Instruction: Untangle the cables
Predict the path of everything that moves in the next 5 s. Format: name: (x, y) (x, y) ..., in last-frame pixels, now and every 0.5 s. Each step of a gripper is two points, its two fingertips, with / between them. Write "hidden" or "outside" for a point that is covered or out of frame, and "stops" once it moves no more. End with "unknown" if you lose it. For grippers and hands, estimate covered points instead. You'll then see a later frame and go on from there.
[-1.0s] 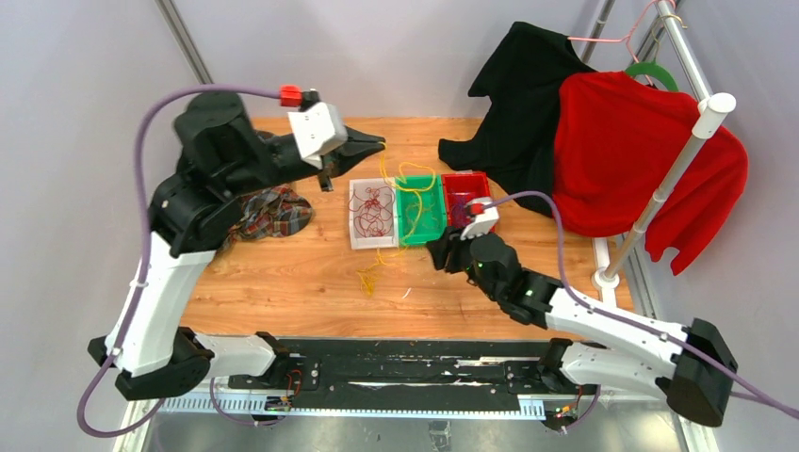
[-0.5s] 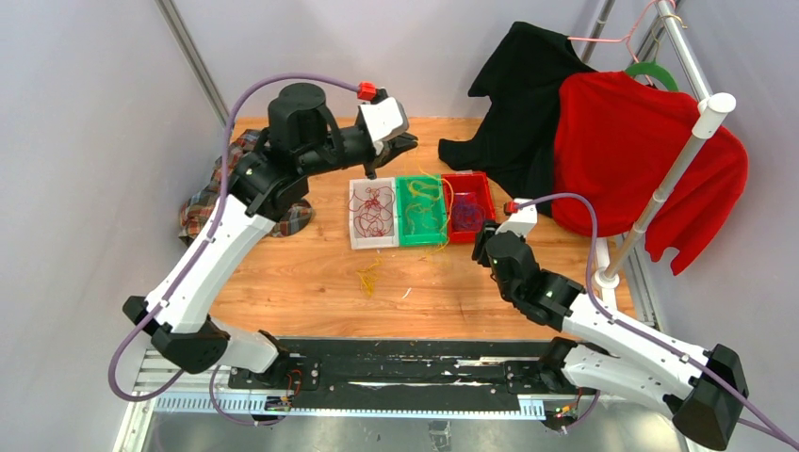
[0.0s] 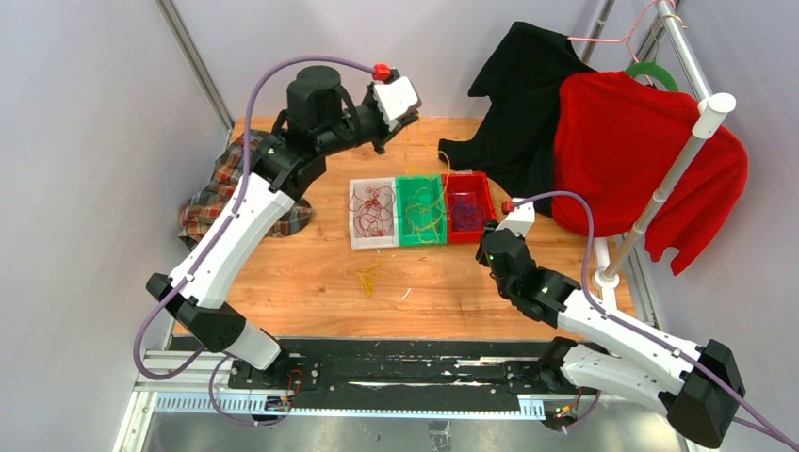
small yellow cable bundle: (367, 277) (367, 277) (367, 277) (367, 277) (367, 277) (367, 277) (367, 277) hidden hidden (411, 227) (420, 220)
robot's left gripper: (418, 116)/(418, 116) (413, 112)/(413, 112) (410, 154)/(410, 154) (413, 172)/(413, 172) (411, 192)/(411, 192) (414, 194)/(419, 205) (389, 164)/(408, 194) (295, 171)/(327, 189) (287, 184)/(320, 201) stops
robot's right gripper: (483, 234)/(495, 235) (482, 237)/(490, 238) (487, 242)/(494, 242) (489, 242)/(495, 243) (492, 241)/(497, 242) (493, 244)/(498, 244) (473, 233)/(490, 233) (359, 274)/(381, 257) (361, 277)/(362, 276) (381, 213)/(382, 212) (412, 197)/(427, 191)

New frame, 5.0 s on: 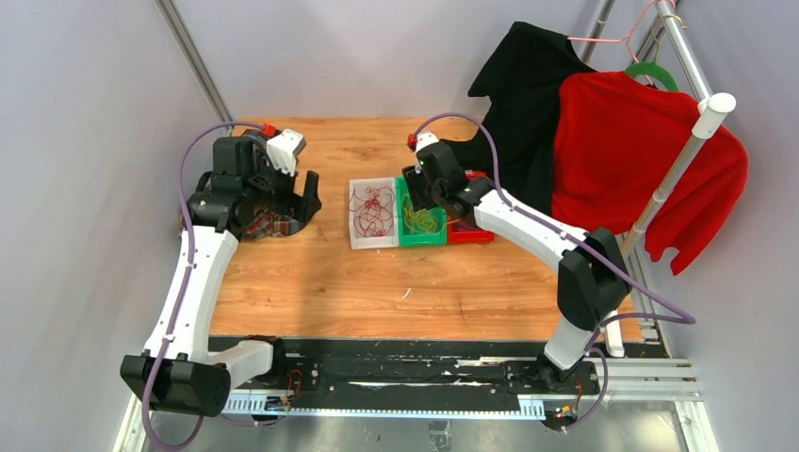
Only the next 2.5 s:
robot's left gripper: (287, 189)/(320, 204) (286, 189)/(319, 204) (287, 224)/(319, 236) (288, 227)/(320, 238) (289, 221)/(321, 229) (284, 218)/(317, 224)
robot's right gripper: (412, 197)/(427, 191) (435, 195)/(463, 186) (521, 223)/(557, 226) (552, 248)/(584, 259) (551, 233)/(583, 244) (532, 229)/(564, 232)

